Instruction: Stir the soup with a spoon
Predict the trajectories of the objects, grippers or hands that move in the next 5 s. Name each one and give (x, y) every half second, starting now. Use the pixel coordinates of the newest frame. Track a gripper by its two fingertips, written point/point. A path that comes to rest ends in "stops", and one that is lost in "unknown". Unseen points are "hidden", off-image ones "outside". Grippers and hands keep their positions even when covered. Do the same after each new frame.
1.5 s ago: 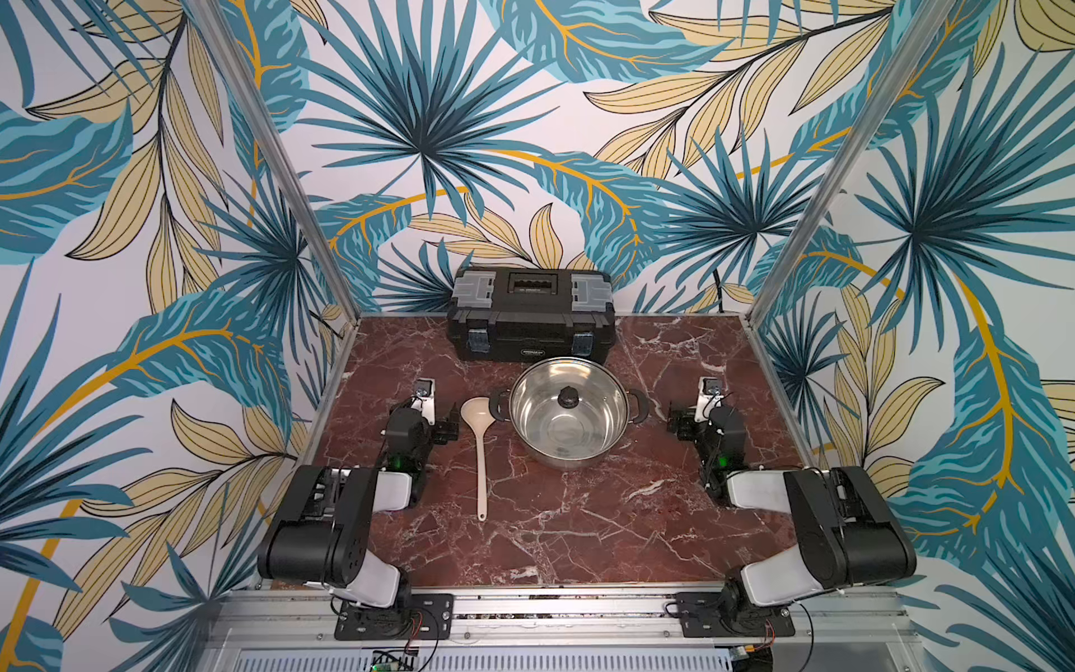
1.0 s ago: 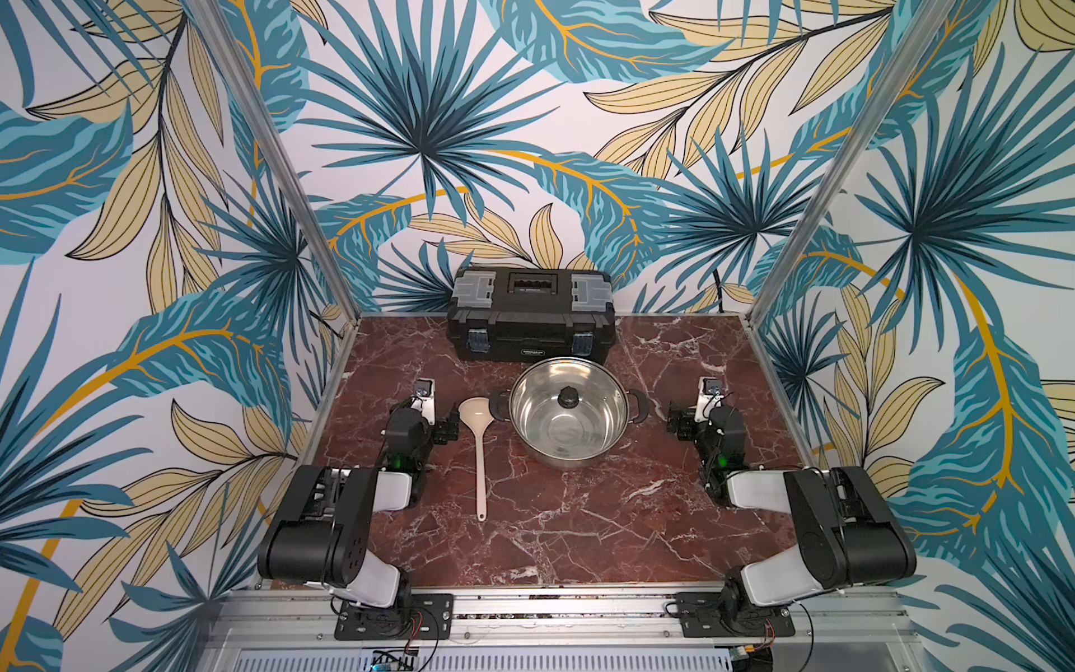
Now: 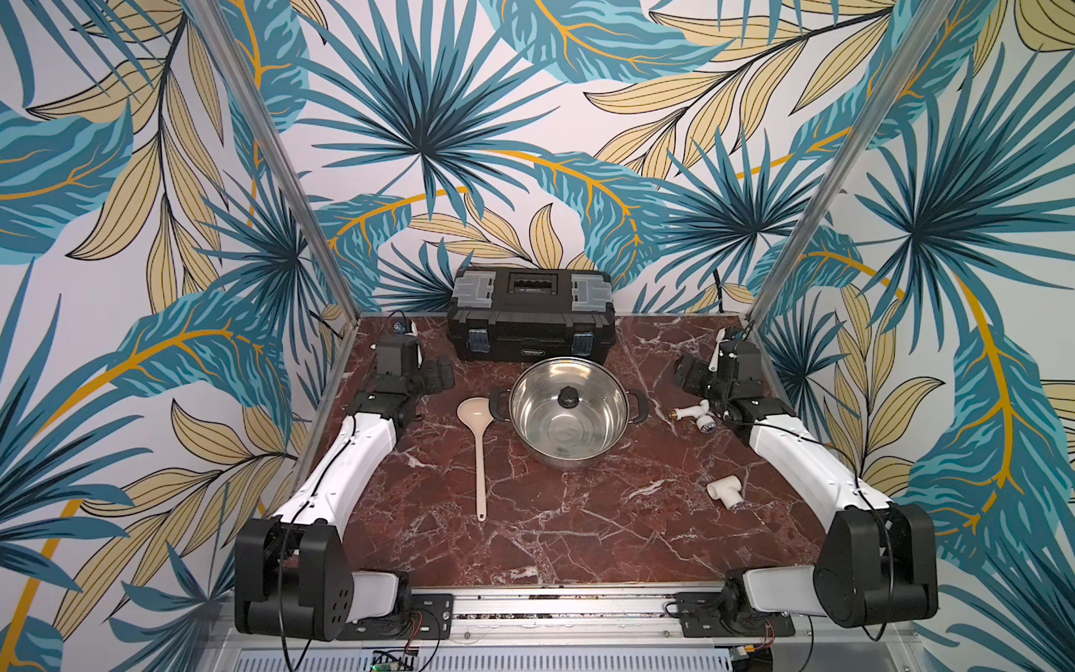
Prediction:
glass pot lid with black knob: (568, 407) (568, 407) (568, 407) (568, 407) (568, 407) (569, 404) (470, 363) (418, 404) (400, 428) (391, 436) (390, 437)
robot's left gripper: (406, 370)/(449, 363) (520, 373)/(563, 378) (557, 391)/(588, 403) (555, 389)/(582, 398) (561, 395)/(580, 402) (561, 391)/(577, 397) (452, 340)/(472, 339) (395, 407)/(411, 401) (385, 422)/(401, 415) (377, 437)/(403, 424) (384, 423)/(425, 403)
robot's right gripper: (677, 364)/(715, 377) (667, 373)/(706, 384) (673, 384)/(713, 394) (673, 385)/(713, 396) (673, 386)/(713, 397) (673, 388)/(713, 399) (664, 390)/(703, 399) (651, 395)/(690, 403) stops

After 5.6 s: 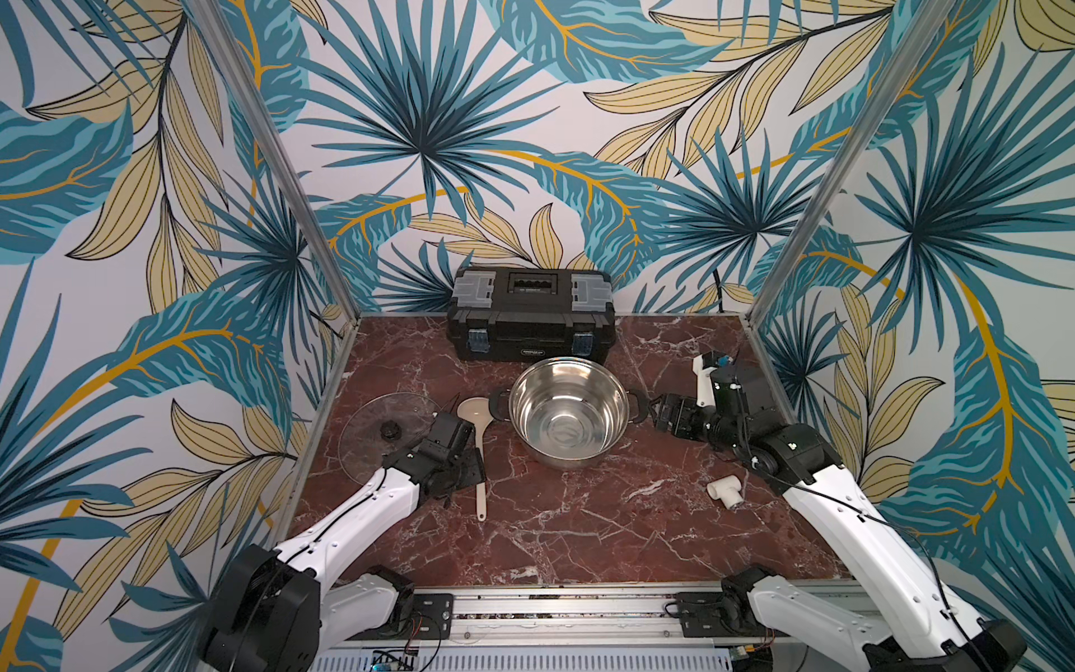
beige ladle spoon: (479, 449) (479, 449) (477, 448) (469, 432) (461, 382) (459, 353) (457, 346) (457, 348) (455, 353) (454, 361) (500, 351)
robot's left gripper: (459, 477)/(483, 468) (472, 481)/(491, 475) (480, 467)/(487, 465) (466, 462)/(469, 461) (475, 398)/(477, 396) (479, 368)/(479, 366) (478, 358)/(478, 356) (479, 361)/(478, 359) (476, 364)/(474, 362) (471, 369)/(470, 366) (479, 404)/(476, 368)
robot's right gripper: (650, 405)/(689, 412) (650, 406)/(688, 413) (650, 406)/(689, 413) (648, 408)/(687, 414) (572, 407)/(601, 403) (512, 401)/(531, 398) (499, 394)/(509, 397) (492, 394)/(497, 397) (491, 396)/(494, 399) (491, 401)/(492, 402) (534, 364)/(535, 364)

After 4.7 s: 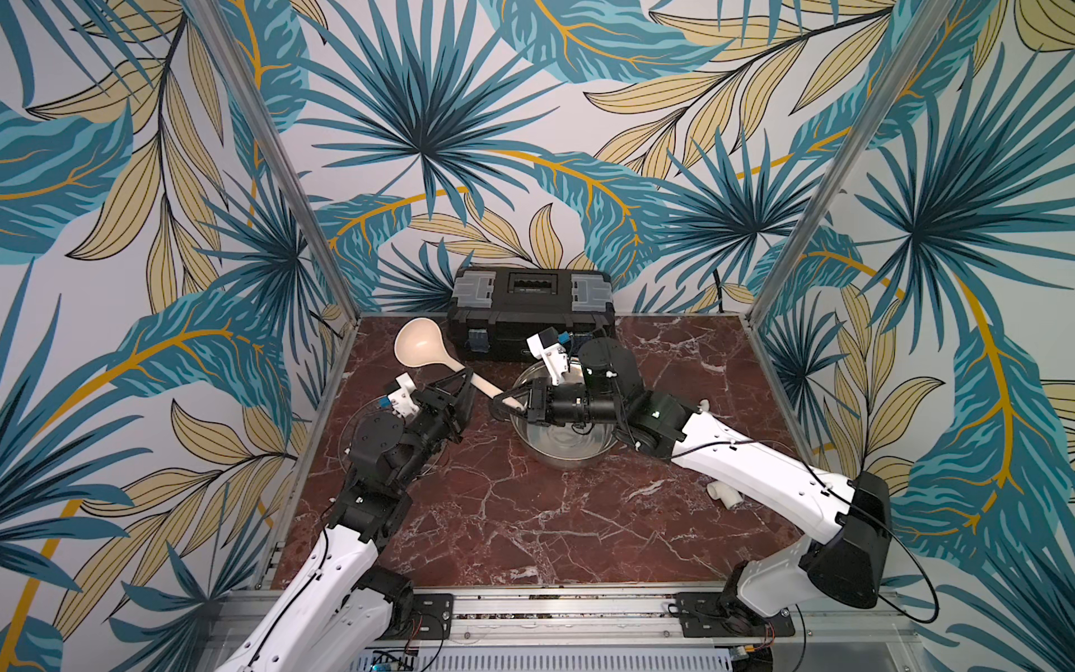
beige ladle spoon: (454, 365) (541, 339) (582, 385) (585, 405) (565, 416) (584, 432) (594, 421) (572, 417) (583, 430) (602, 429) (593, 409)
robot's left gripper: (475, 383)/(470, 370) (472, 391)/(487, 360) (501, 373)/(547, 384) (467, 385)/(517, 397) (475, 389)/(523, 404) (502, 400)/(543, 427) (511, 406)/(550, 435) stops
robot's right gripper: (498, 401)/(499, 401) (572, 378)/(574, 377) (626, 411)/(628, 410) (607, 420)/(608, 418) (586, 434)/(588, 432) (610, 454)/(611, 453) (627, 437)/(629, 436) (590, 429)/(592, 428) (602, 451)/(604, 450) (634, 447)/(636, 446) (610, 418)/(612, 417)

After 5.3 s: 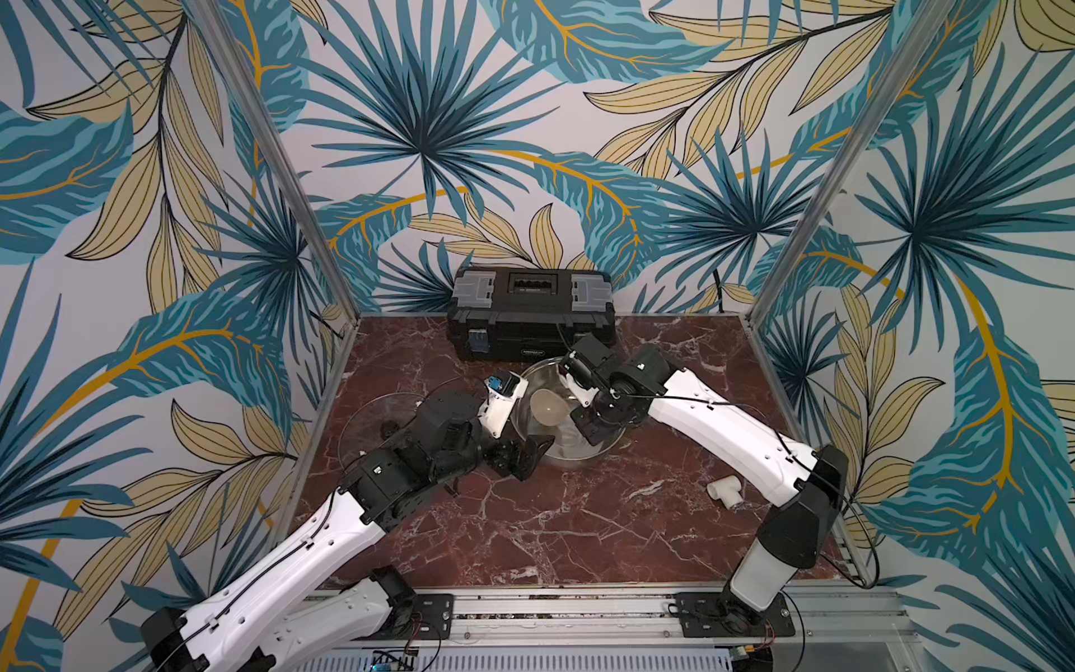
beige ladle spoon: (569, 415) (601, 435) (608, 410) (594, 411) (597, 433) (610, 422) (584, 413) (590, 424) (608, 422) (585, 406) (568, 433)
robot's right gripper: (590, 428)/(592, 427) (629, 450)/(631, 449) (628, 425)/(630, 423) (590, 422)/(592, 421) (614, 450)/(615, 449) (632, 437)/(633, 435) (599, 420)/(601, 419) (609, 450)/(611, 449) (638, 438)/(640, 437) (596, 419)/(597, 417) (596, 452)/(597, 451)

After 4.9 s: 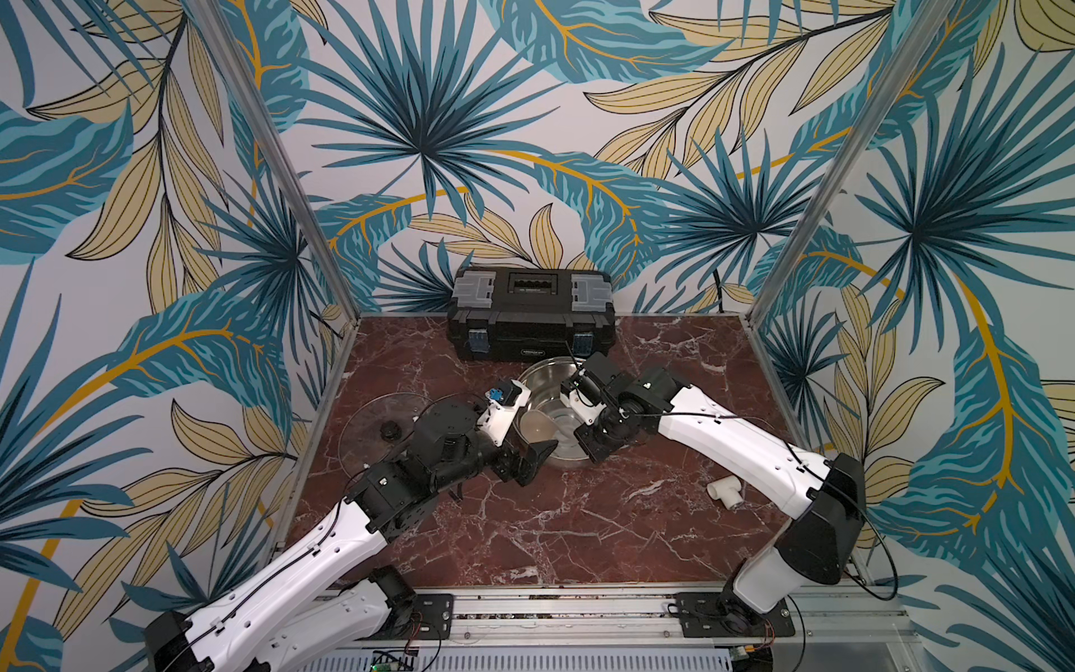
beige ladle spoon: (563, 433) (605, 431) (594, 410) (569, 422) (600, 438) (602, 414) (574, 416) (590, 437) (611, 431) (599, 438) (588, 445)
robot's right gripper: (590, 449)/(591, 447) (634, 450)/(635, 448) (615, 422)/(617, 420) (586, 435)/(587, 433) (626, 455)/(628, 453) (622, 424)/(624, 422) (586, 431)/(588, 430) (621, 457)/(623, 456) (630, 438)/(632, 437) (584, 430)/(586, 429) (608, 463)/(610, 462)

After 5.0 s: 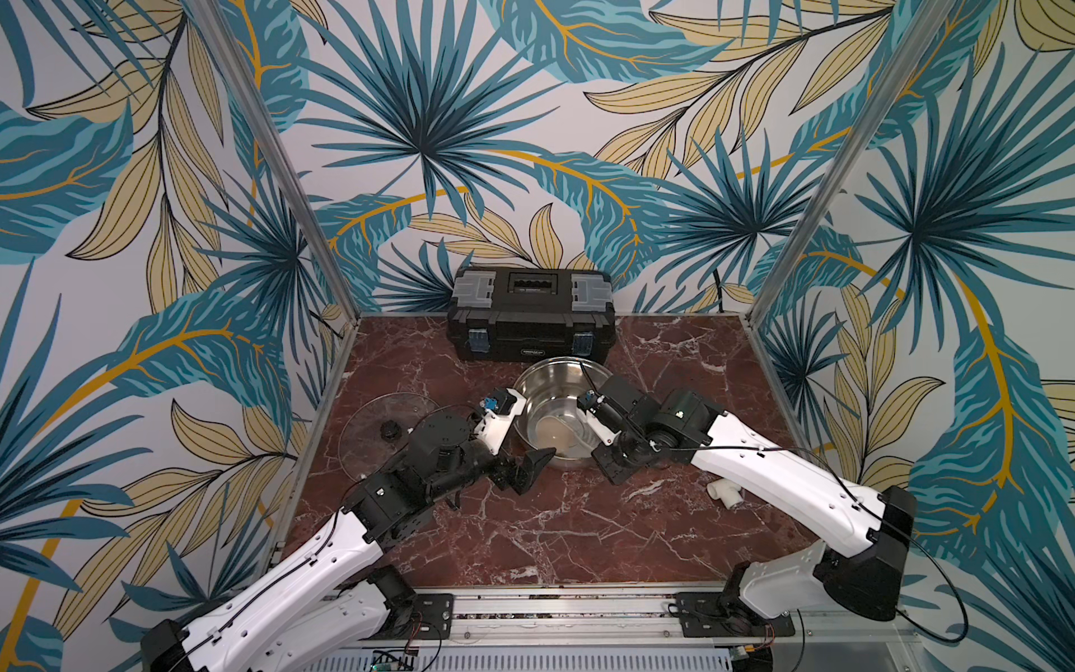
beige ladle spoon: (588, 445) (607, 428) (577, 414) (574, 435) (598, 431) (563, 417) (590, 447) (600, 425) (577, 420) (590, 437) (611, 425)
robot's right gripper: (608, 463)/(610, 462) (630, 444)/(632, 443) (589, 427)/(591, 425) (602, 455)/(604, 453) (626, 440)/(628, 438) (581, 432)/(583, 430) (613, 461)/(615, 460) (625, 435)/(627, 433) (581, 434)/(583, 432) (624, 457)/(626, 456) (619, 433)/(621, 432)

